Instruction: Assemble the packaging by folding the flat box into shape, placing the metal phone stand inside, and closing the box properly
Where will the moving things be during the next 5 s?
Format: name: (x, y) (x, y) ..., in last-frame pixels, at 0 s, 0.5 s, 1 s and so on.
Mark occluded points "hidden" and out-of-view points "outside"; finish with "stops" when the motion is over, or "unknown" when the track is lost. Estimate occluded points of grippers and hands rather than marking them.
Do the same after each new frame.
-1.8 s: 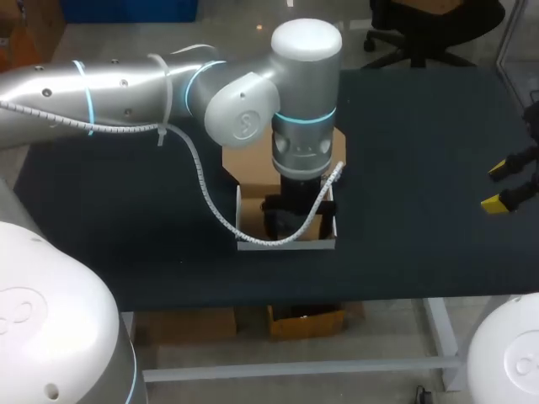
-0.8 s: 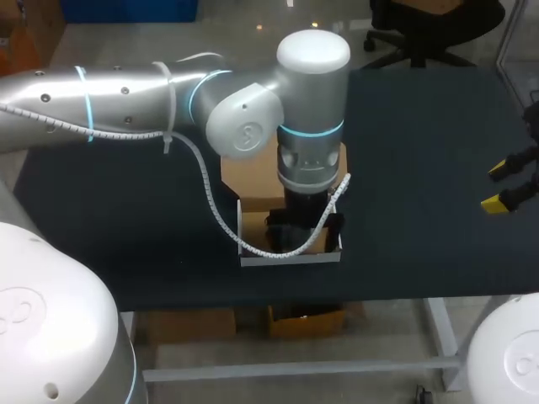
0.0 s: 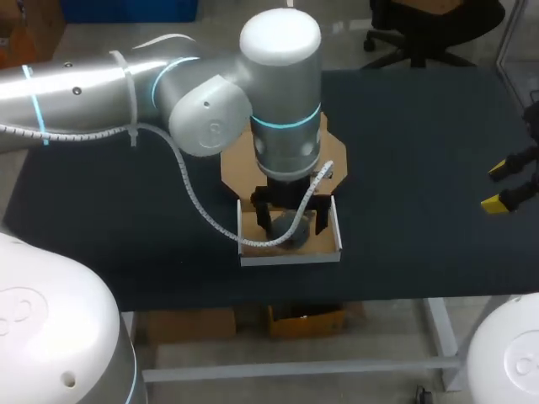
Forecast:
robot's left gripper: (292, 225) (263, 203) (237, 184) (232, 187) (221, 173) (205, 163) (200, 154) (205, 150) (213, 153) (215, 150) (223, 153)
robot's right gripper: (495, 187) (495, 187) (495, 187) (495, 187) (495, 187) (495, 187) (495, 187) (495, 187) (495, 187) (493, 185) (490, 176)

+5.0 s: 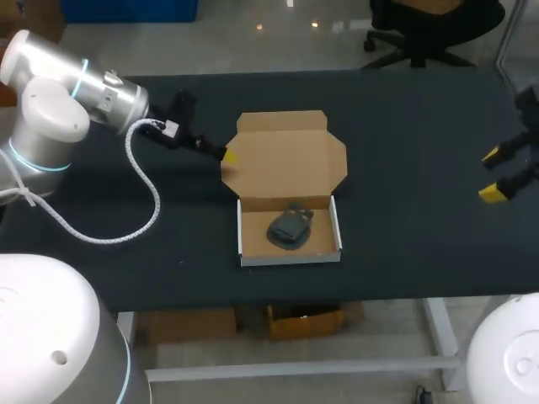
robot's left gripper: (223, 153) (231, 157) (236, 158) (240, 161) (242, 161) (243, 162) (243, 163) (243, 163) (243, 163) (245, 168) (245, 172)
robot's right gripper: (490, 176) (480, 169) (475, 165) (470, 164) (468, 163) (466, 162) (462, 157) (445, 135) (422, 126) (416, 127) (411, 126)

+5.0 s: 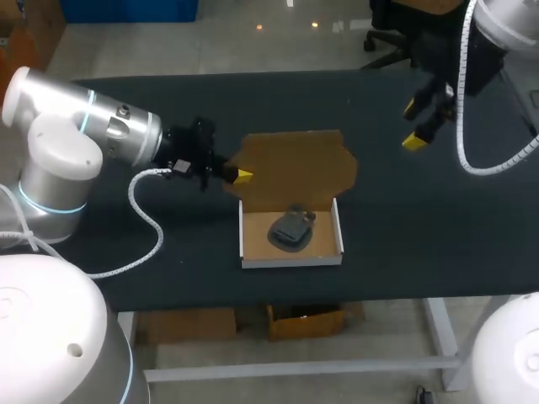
robot's right gripper: (411, 126) (408, 124) (409, 124) (382, 116) (350, 89) (319, 76) (300, 96) (292, 113) (289, 126) (290, 133) (290, 139)

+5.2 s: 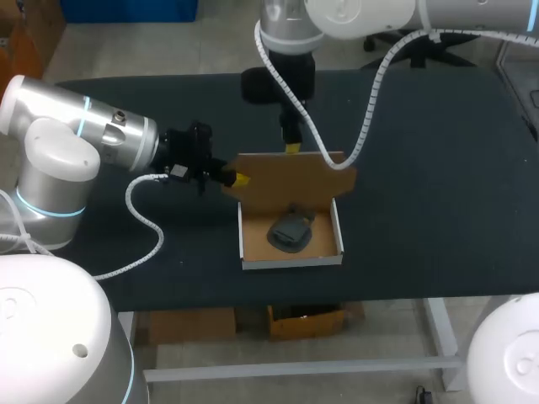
robot's right gripper: (290, 141) (290, 144) (289, 149) (287, 151) (287, 155) (288, 157) (287, 155) (286, 157) (286, 158) (286, 154) (282, 150)

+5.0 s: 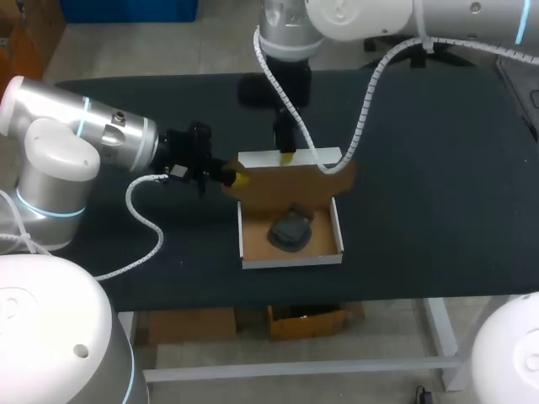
white cardboard box: (291, 208) (291, 208) (291, 208) (291, 208) (291, 209) (292, 213) (292, 217) (292, 221) (293, 223) (294, 232) (295, 232)
robot's left gripper: (243, 175) (243, 175) (243, 175) (243, 175) (243, 174) (243, 181) (243, 188) (244, 193) (244, 194) (246, 205) (247, 209)
robot's right gripper: (282, 150) (293, 129) (307, 114) (315, 106) (321, 107) (329, 114) (334, 119) (338, 127) (339, 128) (347, 131) (350, 140)

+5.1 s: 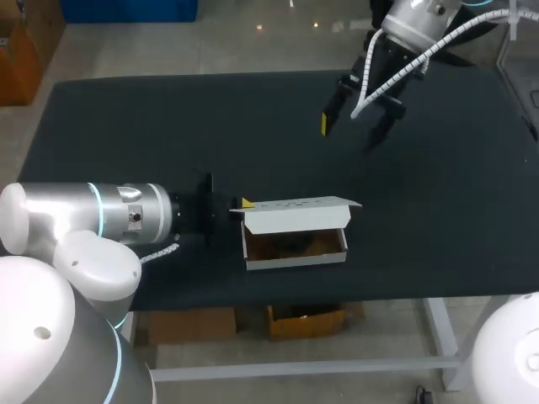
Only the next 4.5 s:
robot's left gripper: (247, 208) (247, 207) (248, 209) (249, 213) (250, 214) (250, 216) (250, 217) (249, 217) (244, 218) (230, 224)
robot's right gripper: (350, 140) (350, 149) (353, 169) (357, 186) (353, 195) (349, 201) (350, 205) stops

